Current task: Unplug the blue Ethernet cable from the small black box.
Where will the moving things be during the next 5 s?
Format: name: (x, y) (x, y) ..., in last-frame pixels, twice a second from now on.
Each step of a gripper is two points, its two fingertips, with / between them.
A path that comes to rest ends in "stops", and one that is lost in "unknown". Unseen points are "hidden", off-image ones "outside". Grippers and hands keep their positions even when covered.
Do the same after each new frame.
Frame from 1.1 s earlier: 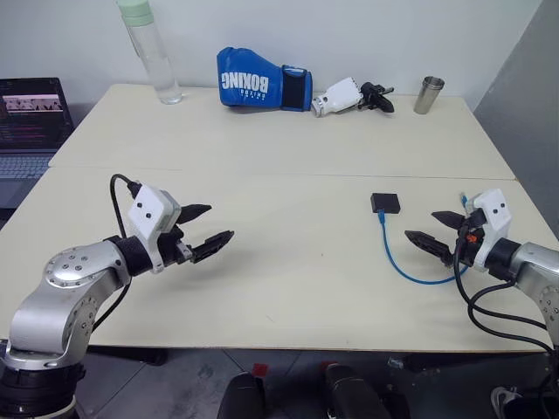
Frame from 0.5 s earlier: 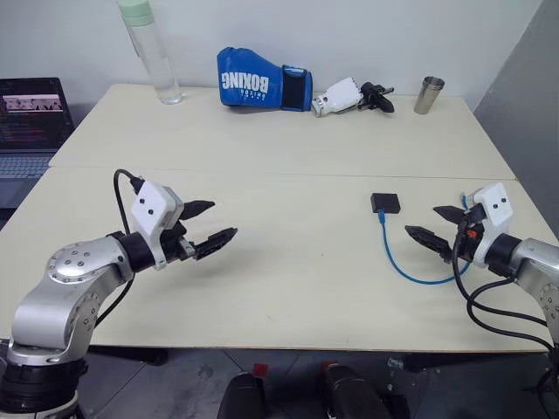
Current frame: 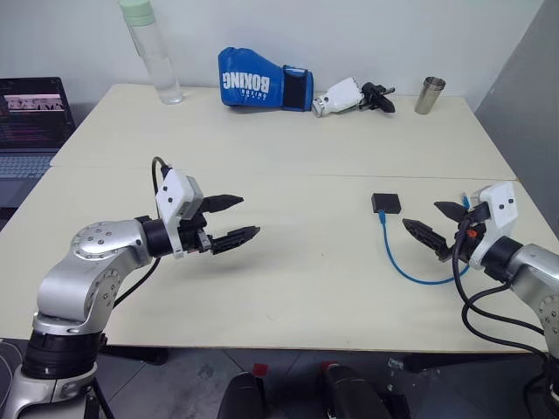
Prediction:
small black box: (385, 203) (385, 203) (385, 203) (362, 200) (309, 203) (275, 218) (266, 222) (265, 223) (269, 230) (276, 235) (278, 235)
blue Ethernet cable: (430, 250) (430, 250) (430, 250) (423, 247) (403, 238) (383, 233) (376, 234) (376, 236) (379, 239) (385, 243) (385, 244)
left gripper: (244, 199)/(260, 229) (299, 203)/(311, 244) (300, 203)/(311, 244) (281, 205)/(293, 240) (258, 209)/(269, 235) (266, 212)/(274, 233) (274, 216)/(280, 231) (272, 223)/(278, 233) (274, 228)/(279, 240) (280, 231)/(284, 247) (282, 231)/(285, 248)
right gripper: (433, 203)/(403, 220) (396, 215)/(368, 223) (390, 214)/(370, 216) (368, 211)/(361, 214) (325, 211)/(322, 218) (296, 219)/(296, 229) (287, 222)/(288, 232) (291, 222)/(292, 241) (295, 222)/(293, 251) (292, 224)/(287, 250) (291, 230)/(286, 254)

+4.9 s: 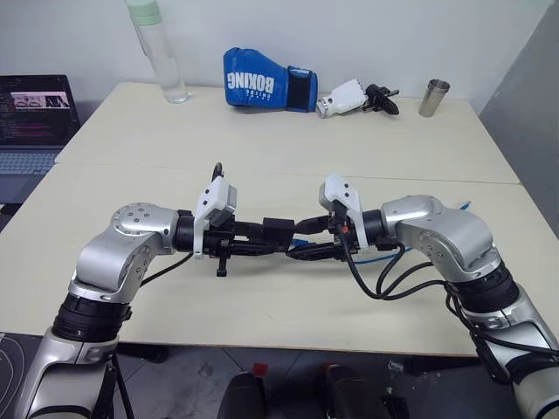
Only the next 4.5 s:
small black box: (278, 235) (277, 236) (277, 237) (274, 237) (263, 233) (256, 228) (231, 211) (221, 203) stops
blue Ethernet cable: (385, 244) (385, 244) (384, 245) (385, 245) (391, 233) (395, 223) stops
left gripper: (282, 231)/(285, 248) (282, 232)/(284, 248) (282, 233)/(284, 249) (279, 234)/(281, 249) (269, 231)/(271, 244) (260, 226)/(264, 238) (232, 208)/(241, 217) (220, 198)/(232, 206) (209, 202)/(233, 212) (194, 199)/(218, 214)
right gripper: (291, 230)/(286, 254) (291, 231)/(288, 254) (291, 234)/(289, 252) (297, 234)/(293, 243) (320, 202)/(314, 207) (337, 173)/(328, 175) (309, 184)/(296, 201) (293, 192)/(277, 218) (298, 193)/(283, 219) (318, 197)/(302, 223)

